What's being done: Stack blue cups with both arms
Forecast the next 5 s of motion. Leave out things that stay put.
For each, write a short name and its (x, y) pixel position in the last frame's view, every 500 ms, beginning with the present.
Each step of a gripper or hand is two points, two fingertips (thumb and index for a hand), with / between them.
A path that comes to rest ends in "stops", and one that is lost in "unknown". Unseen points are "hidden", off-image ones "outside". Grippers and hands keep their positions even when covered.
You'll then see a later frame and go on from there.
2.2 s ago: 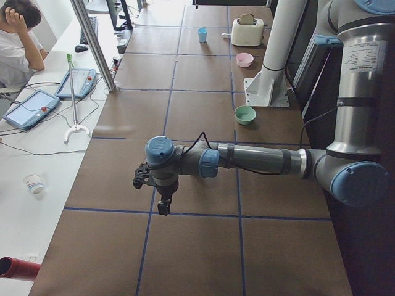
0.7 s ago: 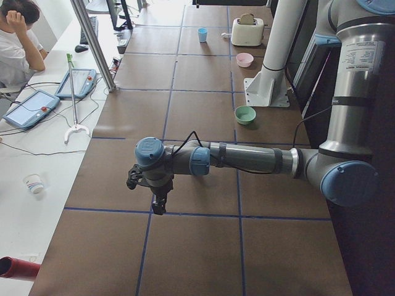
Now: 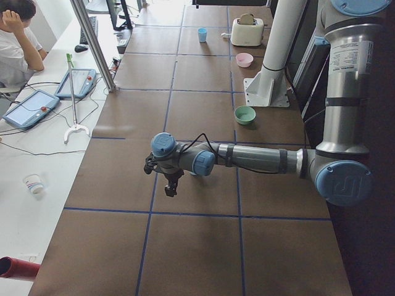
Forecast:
blue cup: (195, 166) (195, 166) (195, 166) (195, 166) hidden hidden hidden hidden (191, 83) stops
person's hand: (5, 20)/(4, 12) (6, 20)/(4, 12) (8, 21)/(5, 13) (12, 24)/(7, 18) (12, 25)/(5, 20) (9, 26)/(3, 21) (7, 26)/(2, 21) stops
robot's left gripper: (174, 195)/(181, 176) (190, 187)/(194, 169) (194, 181)/(198, 164) (193, 182)/(197, 166) (194, 172)/(194, 168) (189, 133)/(189, 132) (192, 95)/(192, 95) (192, 88)/(192, 87) (193, 88)/(193, 88) (192, 89)/(192, 88) (191, 90)/(191, 83)
robot's right gripper: (197, 7)/(197, 2) (198, 7)/(197, 2) (198, 7)/(198, 3) (198, 9)/(197, 4) (198, 10)/(198, 5) (198, 11)/(197, 6) (197, 12)/(196, 7) (197, 13)/(195, 8) (197, 13)/(196, 8) (197, 14)/(196, 9) (197, 17)/(195, 13)

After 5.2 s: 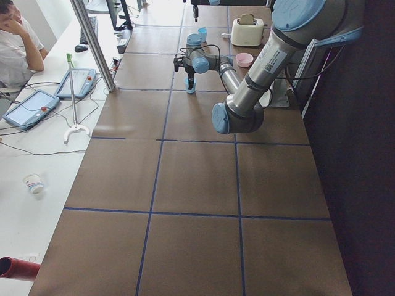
blue cup: (202, 35) (202, 35) (202, 35) (202, 35) (203, 35) (198, 36) (191, 38) (186, 39) hidden hidden hidden
robot's left gripper: (190, 89)/(190, 81) (190, 89)/(189, 78) (190, 88)/(189, 77) (189, 87)/(188, 76) (186, 84)/(185, 72) (183, 84)/(182, 72) (182, 90)/(181, 77) (181, 96)/(180, 83) stops
robot's right gripper: (197, 20)/(195, 16) (199, 27)/(199, 23) (203, 28)/(202, 24) (204, 30)/(204, 27) (204, 31)/(204, 30) (197, 30)/(197, 30) (187, 39)/(187, 39) (187, 55)/(187, 55) (190, 66)/(190, 66) (191, 69)/(191, 68) (190, 71)/(190, 69)

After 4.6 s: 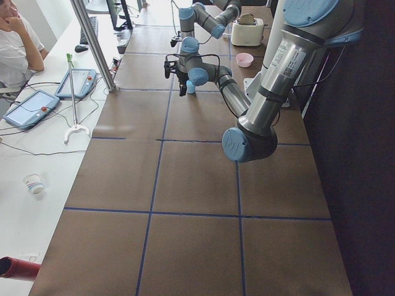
person's hand: (7, 25)/(2, 20) (6, 25)/(2, 20) (5, 26)/(1, 20) (6, 25)/(2, 20) (7, 25)/(3, 19) (8, 23)/(5, 16) (7, 22)/(11, 9) (8, 22)/(11, 8) (8, 22)/(12, 8) (9, 22)/(12, 9) (14, 22)/(14, 13)
robot's left gripper: (181, 96)/(180, 83) (181, 96)/(180, 83) (174, 113)/(175, 99) (159, 150)/(165, 135) (139, 193)/(150, 175) (139, 204)/(149, 184) (142, 203)/(150, 182) (144, 204)/(152, 183) (146, 202)/(155, 181) (152, 209)/(161, 188) (153, 210)/(162, 190)
robot's right gripper: (191, 69)/(191, 69) (190, 71)/(190, 70) (186, 62)/(188, 56) (182, 31)/(182, 25) (185, 13)/(183, 8) (193, 8)/(191, 3) stops

